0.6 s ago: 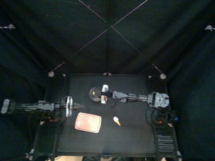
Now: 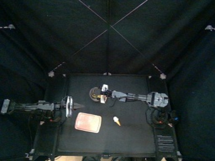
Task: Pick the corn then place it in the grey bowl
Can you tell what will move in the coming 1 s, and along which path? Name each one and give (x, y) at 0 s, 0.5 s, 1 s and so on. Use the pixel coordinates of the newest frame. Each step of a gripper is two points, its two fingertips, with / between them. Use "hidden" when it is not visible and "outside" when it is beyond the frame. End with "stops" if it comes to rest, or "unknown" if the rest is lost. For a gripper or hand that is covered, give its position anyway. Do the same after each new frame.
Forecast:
right gripper: (94, 99)/(95, 89) (106, 98)/(108, 88) (123, 102)/(125, 93)

